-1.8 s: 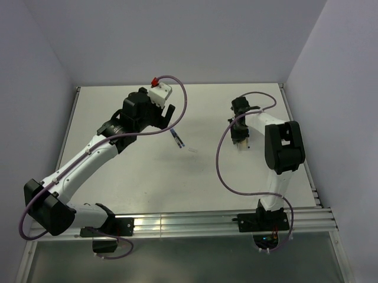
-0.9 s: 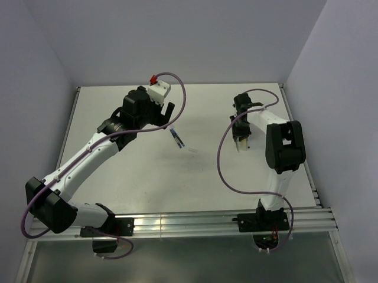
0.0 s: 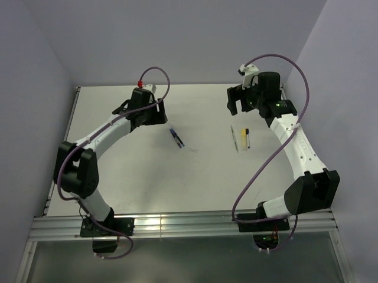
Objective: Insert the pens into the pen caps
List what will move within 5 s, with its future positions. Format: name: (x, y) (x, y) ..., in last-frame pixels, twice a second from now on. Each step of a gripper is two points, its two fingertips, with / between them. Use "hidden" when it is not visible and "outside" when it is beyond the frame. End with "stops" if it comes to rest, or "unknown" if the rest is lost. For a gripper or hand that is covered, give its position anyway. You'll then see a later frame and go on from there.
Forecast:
purple pen: (175, 139) (175, 139) (175, 139) (174, 139) (167, 145) (167, 146) (171, 108) (184, 98) (191, 97) stops
robot's left gripper: (153, 121)/(166, 120) (165, 132)/(176, 129) (165, 133)/(173, 131) (167, 135)/(173, 134) (164, 141)/(167, 141) (166, 144)/(166, 144) (172, 110)/(172, 110) (185, 95)/(185, 95) (190, 93)/(191, 93) stops
robot's right gripper: (228, 105)/(247, 98) (227, 118)/(245, 112) (227, 118)/(245, 112) (227, 118)/(245, 112) (223, 124)/(238, 118) (218, 130)/(231, 127) (207, 118)/(216, 116) (190, 113)/(194, 108) (189, 107)/(191, 105) (185, 105)/(186, 103) (186, 105)/(186, 105)

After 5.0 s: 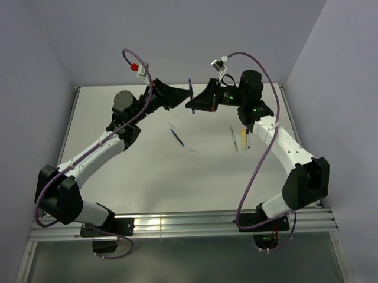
purple pen: (191, 95) (216, 110) (242, 124) (246, 123) (247, 121) (247, 121) (245, 119) (221, 130) (200, 144) (195, 149) (195, 150)
clear pen cap: (193, 150) (193, 150) (193, 150) hidden hidden hidden hidden (175, 123) (175, 125) (177, 130) (179, 133)
robot's left gripper: (190, 91)/(192, 91) (175, 93)/(181, 100) (193, 139)/(193, 145) (193, 149)/(192, 154) (193, 151)/(192, 153) (195, 153)/(194, 156) (192, 157)/(192, 158) (178, 122)/(178, 123) (174, 124)/(174, 124) (177, 131)/(178, 131) (178, 133)/(178, 134)
robot's right gripper: (186, 105)/(186, 105) (212, 118)/(213, 118) (239, 132)/(240, 132) (243, 131)/(244, 131) (243, 130)/(244, 130) (244, 129)/(245, 129) (243, 126)/(244, 126) (217, 136)/(218, 135) (197, 158)/(198, 157) stops

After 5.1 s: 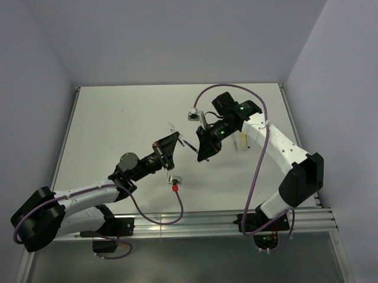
purple pen: (196, 150) (195, 150) (195, 151) (196, 152) (197, 150) hidden (196, 150) (192, 129) (196, 114) (200, 107) (197, 108)
clear pen cap: (179, 134) (180, 136) (181, 139) (181, 140) (181, 139) hidden (181, 142) (181, 118) (187, 98) (193, 90) (190, 92)
robot's left gripper: (179, 134)/(179, 134) (180, 137)/(180, 137) (182, 139)/(182, 139) (183, 142)/(183, 142) (185, 142)/(185, 142) (185, 144)/(185, 145) (185, 144)/(185, 144) (193, 148)/(190, 151) (181, 112)/(185, 121) (173, 77)/(183, 82) (183, 85)/(189, 85)
robot's right gripper: (198, 160)/(198, 159) (198, 160)/(198, 159) (197, 160)/(198, 159) (197, 160)/(198, 159) (200, 157)/(201, 155) (203, 154)/(204, 152) (201, 157)/(202, 155) (194, 140)/(195, 139) (198, 118)/(199, 116) (198, 115)/(199, 114) (194, 117)/(196, 116)

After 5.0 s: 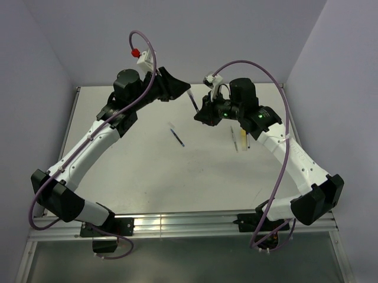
purple pen: (197, 108) (196, 108) (197, 118) (198, 129) (199, 125) (216, 135) (230, 140) stops
clear pen cap: (190, 93) (188, 93) (191, 101) (193, 112) (194, 107) (212, 120) hidden hidden hidden (229, 128) (229, 128)
robot's left gripper: (183, 85)/(189, 85) (189, 87)/(190, 86) (194, 96)/(194, 96) (197, 108)/(197, 108) (192, 97)/(195, 98) (154, 72)/(168, 72) (151, 83)/(167, 84) (149, 86)/(165, 87) (146, 95)/(163, 94) (162, 125)/(180, 123) (166, 133)/(179, 131)
robot's right gripper: (194, 117)/(196, 116) (193, 117)/(194, 116) (194, 127)/(195, 126) (194, 140)/(194, 139) (195, 134)/(196, 133) (214, 142)/(215, 142) (229, 148)/(230, 148) (230, 145)/(232, 145) (229, 145)/(235, 145) (224, 118)/(241, 117) (226, 113)/(245, 110)

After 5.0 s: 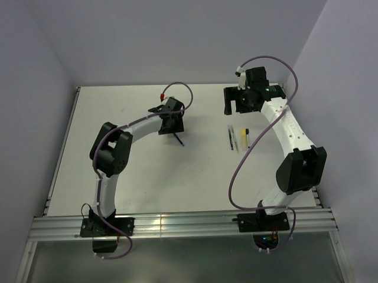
blue pen: (177, 137) (173, 140) (178, 121) (186, 88) (193, 93) (195, 97) (201, 102) (215, 110) (225, 116) stops
robot's left gripper: (166, 133)/(179, 131) (170, 139)/(175, 139) (179, 135)/(179, 135) (186, 85)/(186, 85) (193, 92)/(193, 92) (195, 95)/(195, 95) (184, 91)/(191, 88) (163, 110)/(175, 107) (168, 118)/(179, 115) (168, 126)/(177, 126) (168, 125)/(175, 125)
robot's right gripper: (226, 113)/(245, 110) (226, 100)/(245, 93) (214, 113)/(229, 106) (200, 108)/(204, 108) (191, 107)/(193, 106) (190, 105)/(190, 105) (193, 106)/(193, 106) (217, 119)/(218, 119) (223, 123)/(224, 123) stops

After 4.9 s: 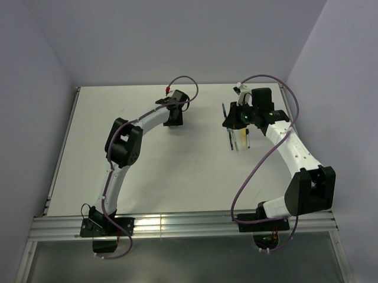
blue pen: (226, 117) (223, 116) (215, 109) (204, 104) (193, 104) (188, 103) (189, 102) (187, 96) (185, 90) (190, 91) (191, 96)
clear pen cap: (171, 125) (171, 125) (168, 123) (170, 70) (178, 72) (182, 75) (184, 80) (183, 76) (182, 70) (185, 70) (184, 78)
robot's left gripper: (168, 125)/(176, 125) (170, 125)/(171, 124) (168, 125)/(168, 125) (169, 65)/(169, 65) (179, 69)/(179, 69) (181, 72)/(181, 72) (184, 78)/(184, 78) (183, 76)/(184, 76) (180, 67)/(181, 67) (169, 61)/(174, 65) (178, 66)/(184, 70)
robot's right gripper: (224, 124)/(225, 124) (222, 124)/(223, 124) (213, 117)/(214, 117) (200, 112)/(200, 111) (186, 114)/(186, 113) (186, 113)/(186, 112) (187, 110)/(187, 110) (185, 108)/(186, 107) (182, 99)/(182, 99) (188, 99)/(188, 98) (190, 104)/(191, 103)

